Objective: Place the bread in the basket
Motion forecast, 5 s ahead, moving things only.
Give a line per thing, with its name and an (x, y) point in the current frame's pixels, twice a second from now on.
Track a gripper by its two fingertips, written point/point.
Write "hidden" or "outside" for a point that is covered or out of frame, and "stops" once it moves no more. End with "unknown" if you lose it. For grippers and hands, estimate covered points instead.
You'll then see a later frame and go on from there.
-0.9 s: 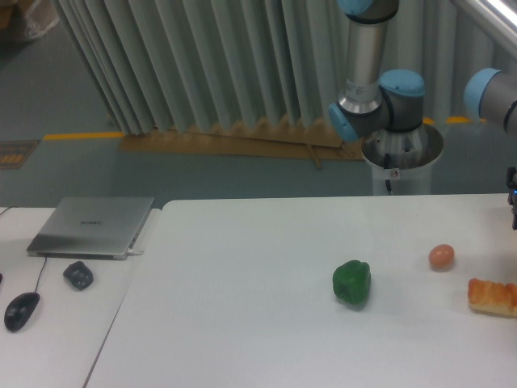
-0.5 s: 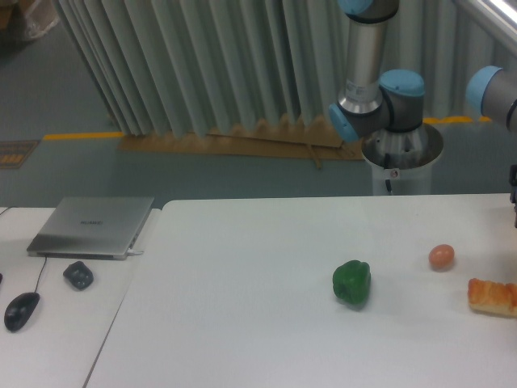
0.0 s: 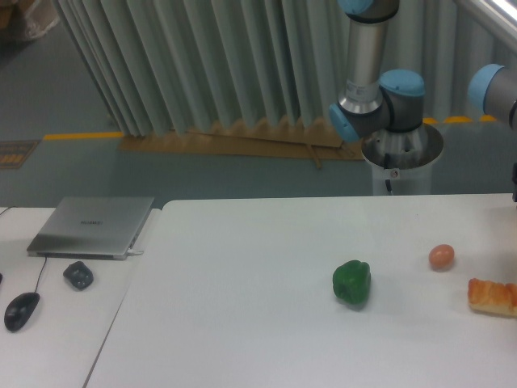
gripper: outside outside outside (511, 289)/(492, 253) (495, 299)/(486, 261) (490, 312)/(482, 273) (489, 304)/(485, 286) (488, 288)/(487, 285) outside outside outside

